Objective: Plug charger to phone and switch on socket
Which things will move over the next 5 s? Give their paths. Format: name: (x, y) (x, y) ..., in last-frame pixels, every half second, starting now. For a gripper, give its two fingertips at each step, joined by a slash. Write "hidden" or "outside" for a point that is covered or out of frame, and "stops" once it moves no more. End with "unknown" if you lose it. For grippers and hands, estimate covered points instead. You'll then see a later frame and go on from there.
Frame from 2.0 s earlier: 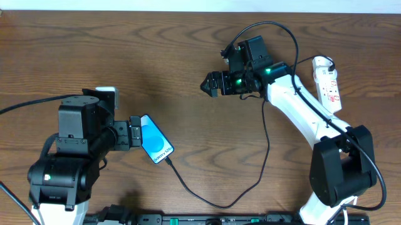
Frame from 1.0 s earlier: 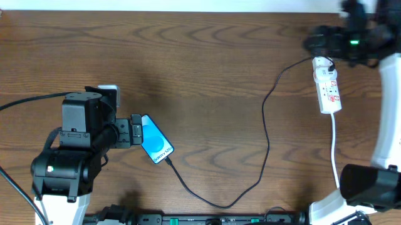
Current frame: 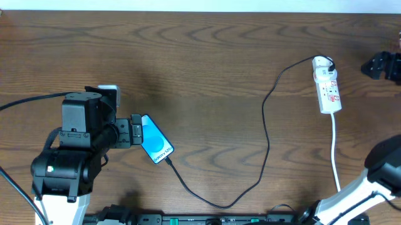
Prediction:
robot's right gripper: (363, 68)/(390, 76) (328, 79)/(346, 86) (321, 72)/(340, 75) (321, 71)/(339, 75) (317, 79)/(335, 84) (316, 79)/(334, 84) (315, 77)/(332, 82) (318, 79)/(339, 90) (345, 70)/(372, 84) (365, 48)/outside (367, 47)/outside

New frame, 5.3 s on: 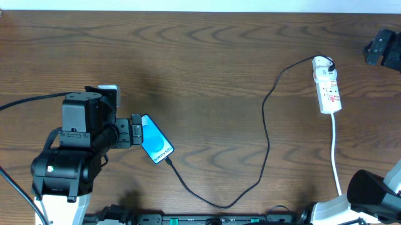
robot's left gripper: (103, 118)/(140, 119) (103, 118)/(140, 119) (103, 118)/(140, 119) (103, 118)/(140, 119) (97, 121)/(136, 123) (104, 146)/(140, 147) (105, 136)/(140, 138) (107, 123)/(142, 126) (100, 127)/(135, 127) (105, 127)/(138, 127) (100, 129)/(133, 127)

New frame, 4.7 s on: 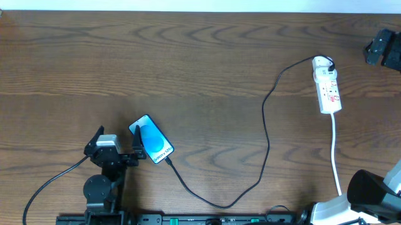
robot's right gripper: (367, 47)/outside (367, 47)/outside (367, 47)/outside (367, 47)/outside (367, 47)/outside (367, 47)/outside (368, 45)/outside (373, 38)/outside (363, 25)/outside (363, 20)/outside (335, 47)/(377, 49)

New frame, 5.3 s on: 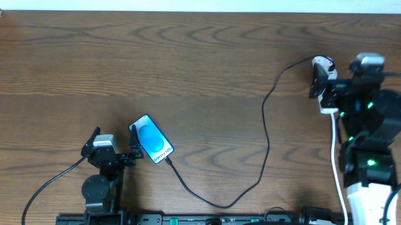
robot's right gripper: (316, 64)/(356, 63) (294, 94)/(331, 90) (289, 117)/(324, 114) (290, 127)/(324, 125) stops

